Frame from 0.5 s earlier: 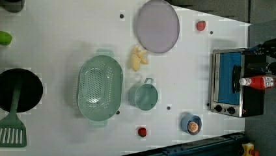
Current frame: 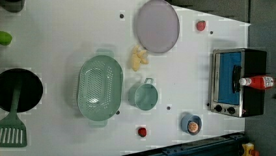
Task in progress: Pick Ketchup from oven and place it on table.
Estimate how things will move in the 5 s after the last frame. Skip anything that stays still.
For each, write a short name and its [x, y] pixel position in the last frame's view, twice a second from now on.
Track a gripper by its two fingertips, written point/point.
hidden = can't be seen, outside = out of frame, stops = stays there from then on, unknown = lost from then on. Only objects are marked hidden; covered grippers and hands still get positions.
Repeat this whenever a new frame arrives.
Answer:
red ketchup bottle: [260, 82] [260, 82] [260, 82] [260, 82] [260, 82] [260, 83] [260, 84] [263, 85] hidden [268, 59] [211, 73]
black robot gripper: outside outside outside [267, 74]/[269, 94] [265, 74]/[266, 93] [264, 75]/[265, 92] [264, 76]/[265, 92] [267, 78]/[267, 92] outside outside [191, 68]/[205, 80]

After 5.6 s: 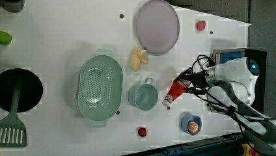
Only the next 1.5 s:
black robot gripper: [175, 81]/[185, 91] [174, 74]/[184, 87] outside outside

